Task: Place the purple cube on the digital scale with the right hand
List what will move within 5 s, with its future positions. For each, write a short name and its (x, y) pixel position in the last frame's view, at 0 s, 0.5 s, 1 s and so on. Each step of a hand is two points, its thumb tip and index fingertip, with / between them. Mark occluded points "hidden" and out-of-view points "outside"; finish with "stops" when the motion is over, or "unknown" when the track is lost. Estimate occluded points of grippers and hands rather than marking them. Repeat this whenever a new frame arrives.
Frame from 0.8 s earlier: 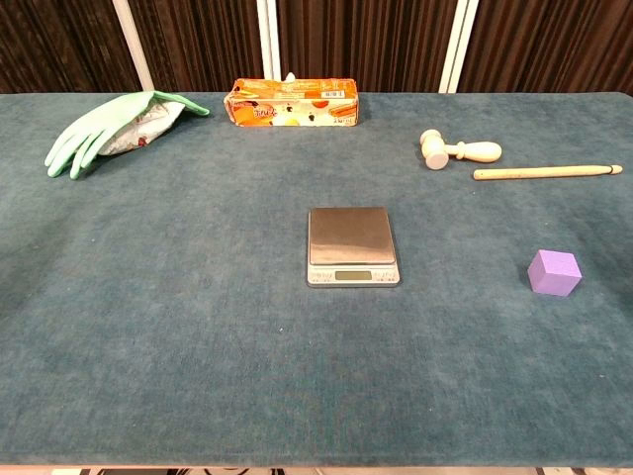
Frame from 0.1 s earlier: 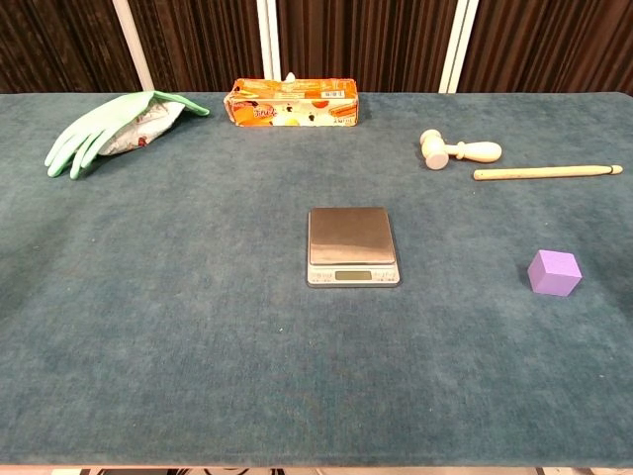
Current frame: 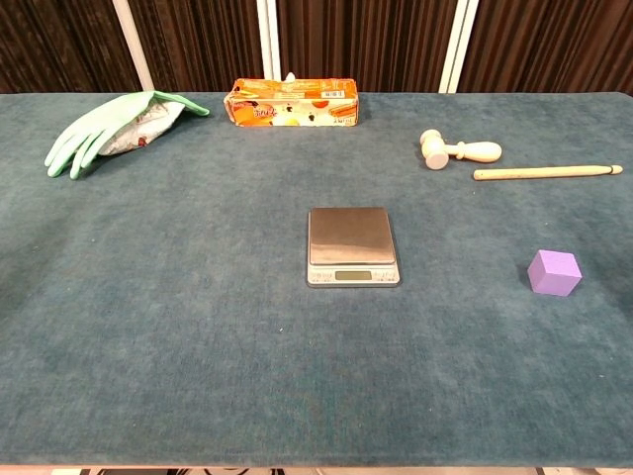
purple cube: (554, 272) (554, 272) (554, 272) (554, 272) (554, 272) (552, 271) (518, 250) (454, 222) (368, 217) (356, 225) (355, 227)
right robot hand: outside (631, 247)/(624, 149) (613, 273)/(575, 183) (586, 285)/(551, 220) (568, 286)/(545, 242) (554, 282)/(542, 251) (516, 260)/(507, 232) (451, 231)/(443, 203) (363, 225)/(356, 199) (353, 233)/(336, 180) (429, 208)/(395, 124)

